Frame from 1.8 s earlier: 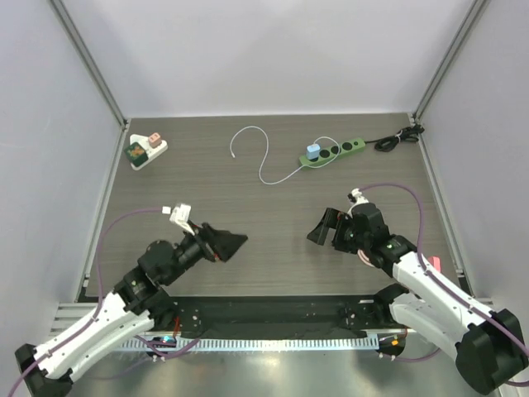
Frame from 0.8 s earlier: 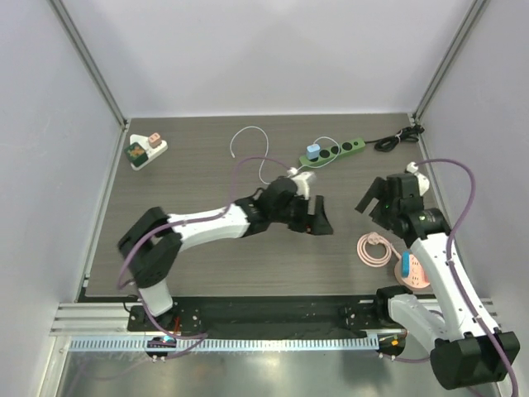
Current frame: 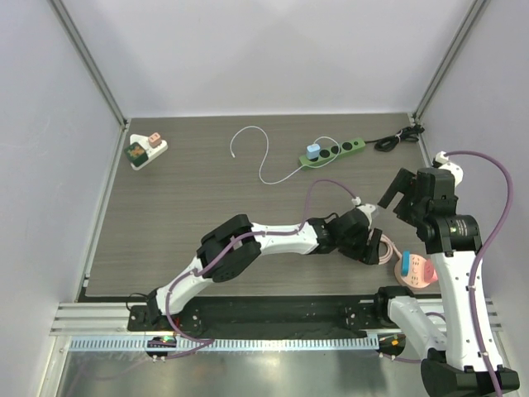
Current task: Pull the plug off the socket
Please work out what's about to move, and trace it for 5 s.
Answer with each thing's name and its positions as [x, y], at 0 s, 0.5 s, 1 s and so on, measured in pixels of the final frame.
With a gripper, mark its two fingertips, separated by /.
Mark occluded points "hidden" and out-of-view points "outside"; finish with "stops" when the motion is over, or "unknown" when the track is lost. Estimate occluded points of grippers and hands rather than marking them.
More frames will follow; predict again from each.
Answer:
round pink socket: [413, 271] [413, 271] [413, 271] [413, 271] [413, 271] [413, 271] [410, 270] [392, 264] [375, 260] [367, 258] [367, 258]
flat blue plug: [406, 263] [406, 263] [406, 263] [406, 263] [406, 263] [406, 263] [403, 262] [383, 258] [366, 255] [357, 254] [357, 254]
flat pink plug: [432, 269] [432, 269] [432, 269] [432, 269] [432, 269] [432, 269] [429, 268] [410, 261] [392, 255] [383, 251] [383, 251]
robot's left gripper: [359, 253]/[377, 260] [356, 240]/[374, 245] [353, 237]/[370, 241] [327, 223]/[345, 229] [304, 230]/[324, 239] [358, 240]/[379, 253] [346, 234]/[368, 246] [318, 234]/[342, 245] [293, 244]/[317, 254] [321, 248]/[340, 254] [340, 246]/[362, 250]
robot's right gripper: [386, 198]/[417, 214] [381, 198]/[411, 214] [382, 195]/[412, 211] [372, 194]/[401, 208] [365, 206]/[393, 220] [386, 190]/[417, 207] [397, 188]/[430, 206] [389, 195]/[421, 210] [365, 218]/[393, 229] [370, 222]/[382, 228] [377, 227]/[380, 229]

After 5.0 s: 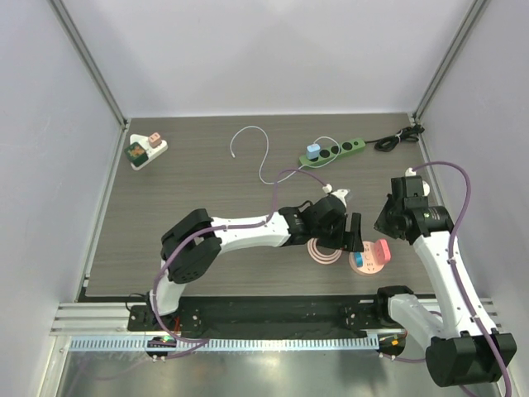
robot's left gripper: [340, 246]/[363, 250] [341, 248]/[362, 251] [350, 250]/[359, 251] [349, 251]/[360, 252] [346, 252]/[364, 254] [343, 254]/[362, 258] [347, 257]/[360, 260] [351, 256]/[357, 257] [352, 256]/[357, 257] stops
robot's right gripper: [378, 227]/[381, 229] [372, 234]/[375, 235] [369, 243]/[371, 245] [366, 251]/[368, 253] [366, 249]/[368, 251] [366, 248]/[368, 249] [366, 248]/[368, 249] [367, 248]/[369, 249] stops

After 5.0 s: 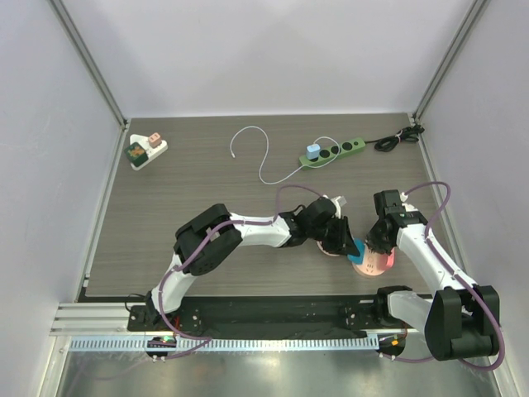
flat blue plug: [355, 251] [356, 249] [354, 249] [356, 247] [352, 239] [326, 235] [274, 239] [263, 239] hidden [256, 249] [256, 249]
flat pink plug: [389, 257] [390, 256] [387, 256] [390, 255] [387, 255] [383, 257] stops
robot's left gripper: [356, 255]/[359, 254] [355, 253]/[358, 251] [354, 253]/[357, 252] [356, 251]/[359, 249] [357, 238]/[360, 236] [332, 230]/[336, 230] [262, 247]/[266, 249] [252, 246]/[259, 250] [258, 234]/[284, 246] [313, 234]/[326, 241] [364, 244]/[381, 254]
robot's right gripper: [371, 247]/[373, 249] [371, 245]/[373, 247] [369, 246]/[370, 247] [370, 245]/[372, 246] [373, 245]/[375, 246] [367, 246]/[369, 247] [362, 245]/[364, 246] [361, 243]/[363, 245] [361, 241]/[364, 243] [365, 232]/[373, 237] [401, 220]/[410, 226]

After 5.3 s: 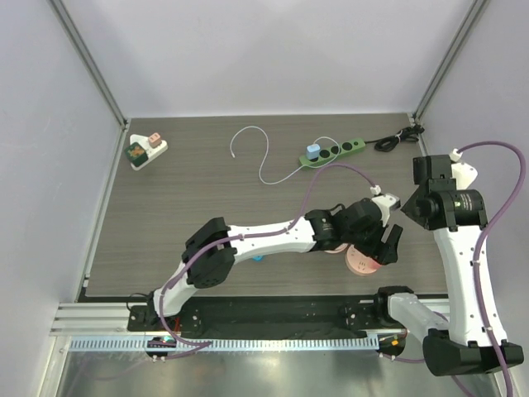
round pink socket: [363, 258] [363, 259] [363, 253] [364, 244] [363, 244] [362, 242] [362, 242] [362, 242] [363, 241] [364, 240] [367, 239]
flat pink plug: [379, 256] hidden hidden [371, 239] [370, 239] [369, 237] [370, 237] [371, 236] [371, 235] [375, 228] [380, 204]
robot's left gripper: [375, 245]/[396, 259] [370, 255]/[388, 266] [372, 252]/[375, 253] [367, 244]/[370, 245] [366, 243]/[369, 244] [366, 242]/[368, 243] [367, 241]/[370, 242] [369, 241]/[372, 241] [370, 238]/[373, 237] [368, 235]/[370, 234] [382, 212]/[383, 211]
robot's right gripper: [413, 212]/[423, 218] [414, 225]/[422, 231] [392, 244]/[400, 250] [384, 248]/[390, 253] [379, 248]/[383, 253] stops

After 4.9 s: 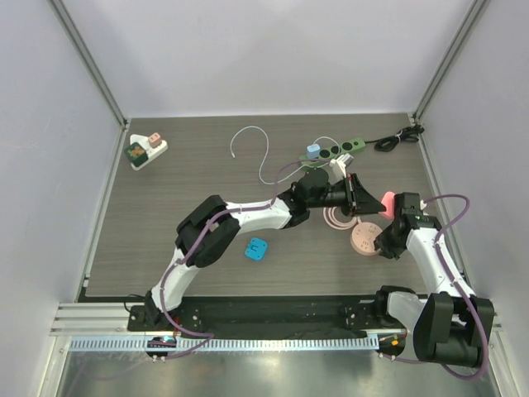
round pink socket: [367, 239] [367, 239] [367, 239] [367, 239] [367, 239] [370, 239] [384, 240] [395, 242] [403, 245] [410, 249] [416, 251]
flat pink plug: [388, 205] [349, 200] [307, 212] [272, 225] [262, 228] stops
robot's left gripper: [384, 211]/[385, 209] [343, 205]/[346, 206] [281, 225]/[284, 226] [262, 228]/[265, 230] [253, 220]/[278, 232] [253, 217]/[283, 223] [255, 223]/[281, 228] [249, 234]/[272, 239] [255, 237]/[278, 240] [259, 237]/[282, 240] [281, 209]/[305, 211]
robot's right gripper: [377, 249]/[381, 253] [376, 245]/[380, 249] [370, 239]/[374, 244] [367, 238]/[372, 242] [367, 237]/[372, 242] [344, 214]/[356, 220] [345, 225]/[362, 232] [373, 229]/[387, 241] [353, 219]/[366, 227] [377, 234]/[384, 242] [387, 219]/[396, 229]

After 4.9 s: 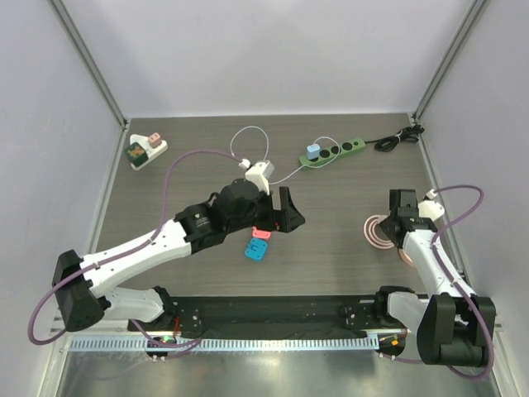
robot's left gripper: [278, 215]/[303, 218] [294, 160]/[315, 163] [293, 126]/[309, 135] [298, 144]/[313, 154] [303, 148]/[315, 154] [310, 146]/[321, 152] [311, 150]/[320, 155] [313, 152]/[320, 156] [313, 155]/[319, 158] [315, 155]/[320, 157] [315, 152]/[320, 153]
robot's right gripper: [389, 228]/[397, 238] [361, 157]/[369, 168] [345, 124]/[352, 133] [340, 141]/[347, 150] [338, 143]/[345, 152] [337, 144]/[345, 154] [343, 144]/[350, 155] [342, 144]/[350, 156] [341, 149]/[348, 161] [334, 153]/[338, 162] [336, 152]/[339, 159]

